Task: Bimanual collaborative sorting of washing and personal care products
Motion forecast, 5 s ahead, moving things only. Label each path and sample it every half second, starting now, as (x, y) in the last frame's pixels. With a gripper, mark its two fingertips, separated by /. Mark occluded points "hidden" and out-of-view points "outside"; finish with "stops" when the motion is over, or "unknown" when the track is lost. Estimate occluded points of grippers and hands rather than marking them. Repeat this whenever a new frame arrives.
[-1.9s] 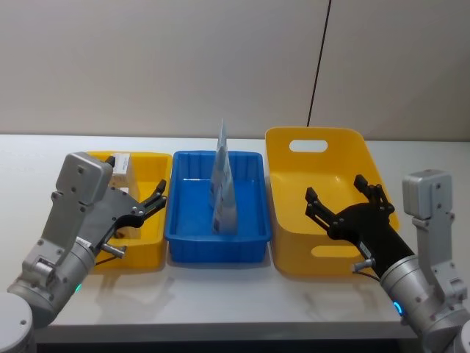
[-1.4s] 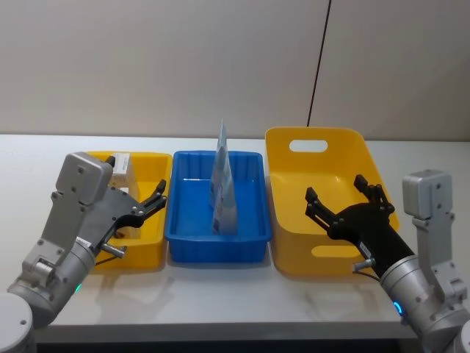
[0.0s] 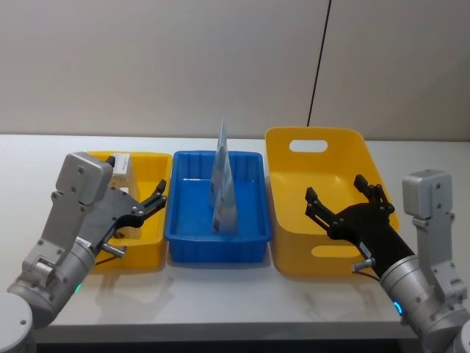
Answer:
robot's left gripper: (114, 160)/(161, 183) (114, 160)/(161, 183) (115, 166)/(161, 190) (108, 181)/(153, 203) (103, 189)/(148, 209) (100, 194)/(143, 213) (96, 195)/(139, 211) (93, 196)/(136, 210) (93, 198)/(136, 211) (95, 200)/(136, 212) (104, 204)/(128, 210)

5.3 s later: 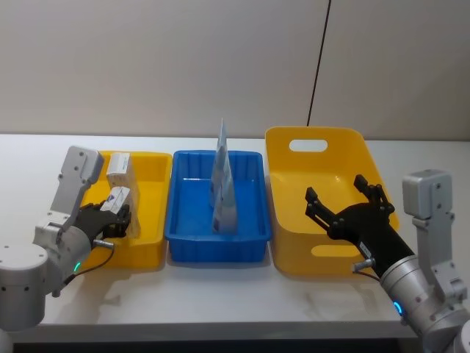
white marbled soap box: (120, 215) (118, 206) (114, 190) (125, 167) (142, 156) (168, 164) (190, 199) (211, 239) (213, 251) (216, 264) (217, 272)
robot's left gripper: (108, 205)/(124, 209) (109, 202)/(125, 207) (103, 173)/(119, 180) (110, 140)/(125, 151) (132, 131)/(146, 145) (161, 141)/(172, 159) (187, 168)/(194, 189) (209, 213)/(211, 236) (217, 235)/(216, 258) (218, 242)/(217, 265) (219, 244)/(217, 267)

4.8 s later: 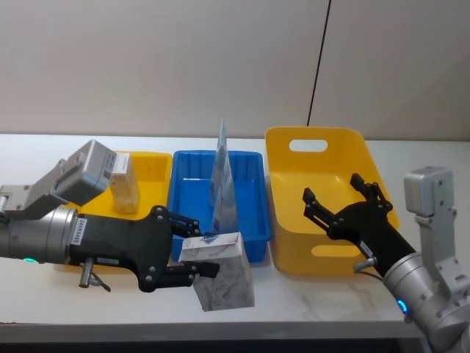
robot's left gripper: (219, 243)/(217, 267) (219, 244)/(217, 267) (219, 245)/(217, 268) (219, 245)/(217, 268) (219, 245)/(217, 268) (219, 245)/(217, 268) (219, 245)/(217, 268) (219, 245)/(217, 268) (219, 245)/(217, 268) (219, 245)/(217, 268) (221, 236)/(218, 277)
robot's right gripper: (308, 190)/(354, 175) (303, 200)/(345, 179) (301, 226)/(335, 195) (288, 261)/(312, 220) (265, 297)/(278, 244) (253, 310)/(264, 252) (239, 310)/(249, 251) (229, 303)/(238, 246) (223, 306)/(231, 254) (224, 294)/(228, 268) (224, 289)/(226, 274)

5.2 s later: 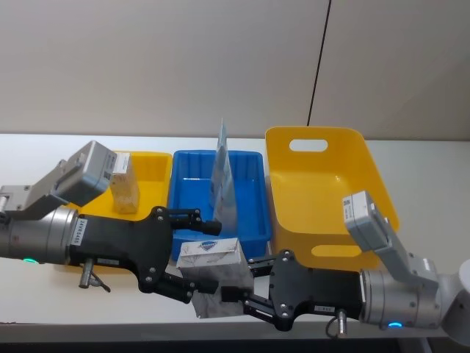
white marbled soap box: (215, 277) (225, 268) (268, 245) (320, 223) (360, 200) (372, 179) (368, 170) (363, 169) (351, 170) (340, 171) (330, 173)
robot's left gripper: (221, 231)/(217, 283) (220, 226)/(216, 289) (220, 226)/(216, 289) (218, 222)/(215, 283) (204, 204)/(213, 258) (193, 196)/(215, 239) (181, 212)/(211, 245) (164, 221)/(198, 252) (159, 224)/(193, 254) stops
robot's right gripper: (223, 289)/(225, 273) (233, 280)/(236, 265) (274, 255)/(279, 243) (328, 231)/(335, 220) (360, 210)/(369, 202) (373, 185)/(383, 179) (365, 177)/(376, 171) (368, 176)/(380, 171) (356, 175)/(368, 172) (336, 176)/(347, 173) (329, 179)/(340, 175)

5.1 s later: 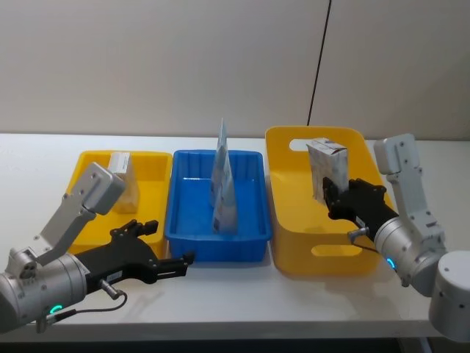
white marbled soap box: (328, 174) (324, 229) (337, 233) (342, 235) stops
robot's right gripper: (328, 179)/(339, 176) (320, 181)/(343, 174) (310, 185)/(351, 172) (287, 185)/(328, 168) (242, 186)/(280, 163) (197, 191)/(234, 165) (200, 188)/(239, 164) (205, 190)/(244, 167) (211, 189)/(251, 168) (214, 188)/(253, 168) (200, 190)/(238, 169)

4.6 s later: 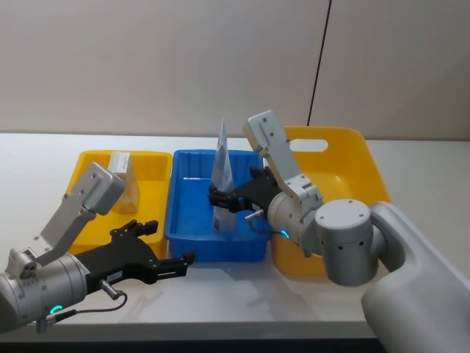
light blue refill pouch: (225, 197) (225, 197) (220, 195) (217, 194) (222, 156) (258, 110) (304, 105) (324, 118) (331, 145) (330, 189) (328, 224)
robot's right gripper: (211, 188)/(250, 168) (200, 189)/(235, 170) (204, 185)/(222, 175) (212, 179)/(216, 177) (217, 144)/(221, 141) (261, 87)/(265, 85) (315, 85)/(319, 83) (337, 104)/(341, 103) (340, 111)/(345, 110) (330, 114)/(352, 106) (314, 121)/(355, 105)

